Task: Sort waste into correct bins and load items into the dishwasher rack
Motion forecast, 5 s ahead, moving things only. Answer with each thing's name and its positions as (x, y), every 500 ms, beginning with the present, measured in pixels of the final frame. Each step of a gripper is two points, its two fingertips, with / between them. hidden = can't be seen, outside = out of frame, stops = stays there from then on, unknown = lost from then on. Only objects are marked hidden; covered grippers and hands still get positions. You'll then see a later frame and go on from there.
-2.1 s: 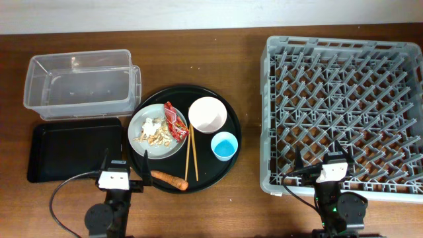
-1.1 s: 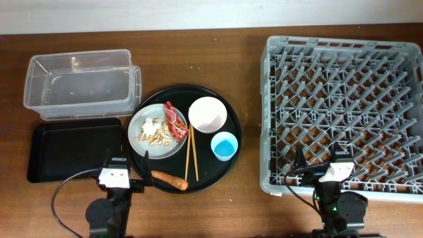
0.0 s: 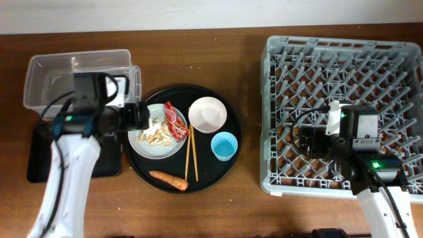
crumpled white tissue: (151, 126) (151, 126) (133, 114) hidden (92, 88) stops
red wrapper: (175, 122) (175, 122) (175, 122) (175, 122) (175, 122) (175, 122) (175, 124) (174, 124) (173, 126) (127, 99) (94, 84)
robot's left gripper: (115, 115)/(148, 114) (145, 128)/(157, 127) (133, 89)/(133, 89) (112, 82)/(134, 80) (164, 119)/(183, 114) (163, 119)/(181, 115) (164, 123)/(182, 121) (166, 119)/(181, 117) (168, 116)/(175, 115) (133, 70)/(133, 70) (75, 72)/(94, 62)

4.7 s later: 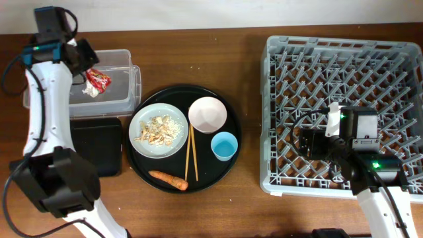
red wrapper: (96, 79) (97, 85) (110, 86) stops
blue cup: (224, 146) (224, 146) (224, 146) (223, 145) (215, 134) (206, 123) (236, 112) (250, 114) (234, 194) (228, 225) (229, 225)
robot's left gripper: (87, 62)/(88, 62) (85, 81)/(108, 69) (155, 130)/(182, 131) (184, 130)/(212, 137) (212, 144)/(214, 145) (196, 129)/(196, 129) (226, 106)/(226, 106) (240, 114)/(240, 114) (227, 115)/(237, 114) (196, 165)/(216, 164) (215, 205)/(231, 208)
robot's right gripper: (301, 136)/(335, 138) (301, 136)/(335, 138) (300, 138)/(335, 139) (301, 138)/(336, 139) (301, 138)/(336, 139) (301, 136)/(336, 137) (252, 130)/(261, 110) (253, 129)/(257, 110) (253, 126)/(260, 111) (282, 132)/(301, 130) (299, 132)/(320, 134)

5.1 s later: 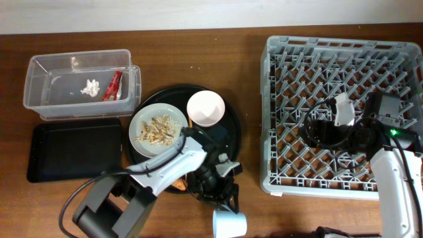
blue cup: (229, 225) (230, 229) (228, 226) (226, 224) (223, 193) (218, 175) (212, 157) (207, 155) (202, 114) (219, 95) (245, 108)
robot's left gripper: (220, 209)/(237, 212) (204, 210)/(226, 210) (231, 205)/(242, 206) (237, 207)/(237, 207) (227, 160)/(227, 160) (214, 147)/(215, 147) (219, 158)/(224, 159) (207, 155)/(215, 158) (205, 131)/(205, 131) (232, 100)/(232, 100) (245, 110)/(245, 110)
robot's right gripper: (299, 132)/(320, 134) (299, 132)/(320, 135) (299, 133)/(320, 135) (299, 133)/(320, 135) (299, 133)/(320, 136) (299, 133)/(320, 136) (299, 133)/(320, 136) (299, 133)/(320, 136) (299, 131)/(321, 134) (250, 126)/(262, 105) (245, 120)/(248, 106)

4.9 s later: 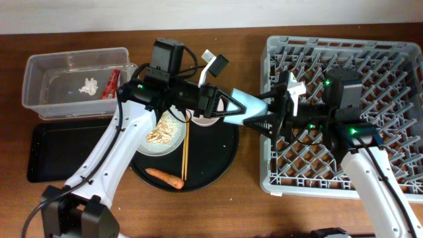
blue cup: (245, 108) (281, 109) (351, 132) (383, 155) stops
pale pink bowl: (204, 108) (204, 108) (204, 108) (204, 108) (204, 108) (204, 108) (203, 108) (229, 99) (284, 79) (339, 59) (411, 75)
robot's left gripper: (246, 110)/(246, 110) (219, 111)/(229, 111) (133, 109)/(151, 106) (132, 109)/(151, 107) (103, 123)/(135, 114) stops
robot's right gripper: (245, 121)/(249, 104) (260, 119)/(269, 111) (377, 136)/(393, 146) (367, 133)/(393, 157) (234, 97)/(261, 86) (216, 109)/(224, 107) (221, 105)/(223, 105) (220, 107)/(223, 106) (221, 111)/(221, 111) (326, 52)/(327, 52) (412, 75)/(412, 75)

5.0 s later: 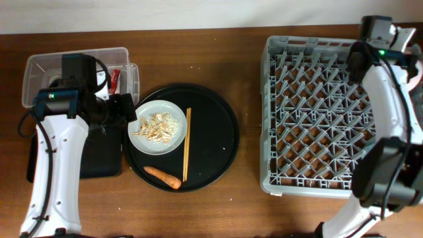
pale pink bowl: (413, 74) (394, 80) hidden (360, 99) stops
wooden chopstick: (186, 145) (186, 145) (186, 145) (186, 145) (186, 145) (185, 145) (218, 132) (274, 110) (279, 120) (278, 126) (278, 126)
wooden chopstick: (188, 145) (188, 145) (188, 145) (188, 145) (189, 145) (196, 145) (199, 145) (200, 144) (200, 143) (200, 143) (203, 143)
grey plate: (157, 127) (157, 127) (157, 127) (157, 127) (157, 127) (157, 127) (161, 129) (166, 133) stops
pile of food scraps: (157, 128) (157, 128) (157, 128) (157, 128) (157, 128) (157, 128) (160, 130) (166, 133) stops
carrot: (163, 177) (163, 177) (163, 177) (163, 177) (163, 177) (163, 177) (171, 178) (185, 180) stops
round black tray: (181, 138) (181, 138) (181, 138) (181, 138) (181, 138) (181, 138) (185, 138) (191, 138) stops
robot's left gripper: (101, 122)/(133, 113) (102, 121)/(134, 112) (101, 122)/(135, 112) (95, 126)/(130, 113) (61, 146)/(92, 123) stops
robot's right gripper: (415, 73)/(416, 73) (378, 81)/(378, 81) (319, 88)/(338, 88) (202, 125)/(219, 120) (189, 148)/(202, 144) (187, 151)/(201, 150) (211, 147)/(211, 147) (265, 100)/(266, 100) (273, 115)/(285, 115) (200, 146)/(215, 139) (203, 150)/(207, 149)

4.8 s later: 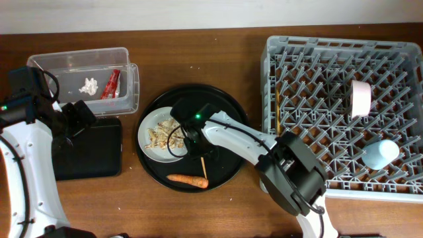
wooden chopstick: (200, 143) (208, 141) (265, 124) (277, 122) stops
grey plate: (167, 134) (167, 134) (167, 134) (167, 134) (167, 134) (166, 135) (165, 136) (164, 138) (155, 132) (138, 127) (122, 123)
pile of food scraps: (167, 134) (167, 134) (167, 134) (167, 134) (167, 134) hidden hidden hidden (155, 128) (138, 127) (121, 133)
round black tray: (192, 138) (192, 138) (192, 138) (192, 138) (192, 138) (192, 138) (192, 137) (192, 137) (184, 138) stops
robot's left gripper: (61, 146)/(92, 123) (61, 146)/(92, 123) (61, 146)/(92, 123) (61, 146)/(92, 123) (95, 128)/(128, 112) (177, 131)/(209, 126) (188, 143)/(210, 145) (191, 148)/(192, 148) (183, 141)/(183, 141) (153, 124)/(153, 124) (122, 115)/(122, 115)
robot's right gripper: (196, 154)/(210, 148) (211, 146)/(211, 146) (275, 108)/(275, 108) (272, 115)/(279, 115) (295, 104)/(316, 107) (321, 110)/(344, 118) stops

